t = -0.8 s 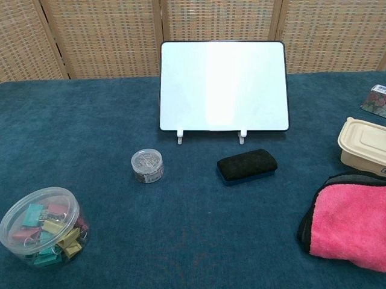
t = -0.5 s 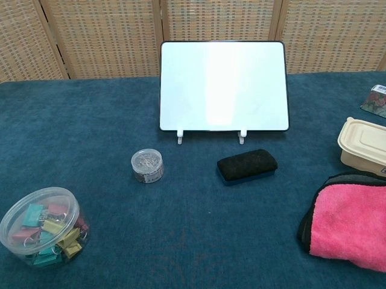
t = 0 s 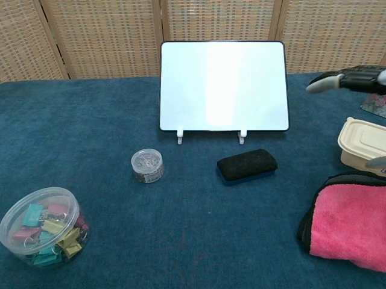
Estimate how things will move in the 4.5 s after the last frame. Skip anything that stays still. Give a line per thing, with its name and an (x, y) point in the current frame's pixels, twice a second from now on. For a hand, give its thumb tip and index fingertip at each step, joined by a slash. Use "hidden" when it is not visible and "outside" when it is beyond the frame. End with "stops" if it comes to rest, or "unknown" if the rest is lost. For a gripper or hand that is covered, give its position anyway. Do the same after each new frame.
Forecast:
black and blue whiteboard eraser: (247, 167) (247, 167) (247, 167) (246, 167) (232, 118) (223, 103) (220, 103) (221, 102) (223, 104) (224, 105)
silver five-fingered robot hand: (367, 164)/(308, 90) (283, 176)/(233, 133) (264, 179)/(225, 147) (254, 180)/(230, 154) (237, 131)/(221, 104) (227, 116)/(214, 90) (222, 115)/(212, 91) (224, 115)/(202, 75) (232, 113)/(204, 63) (237, 108)/(209, 54)

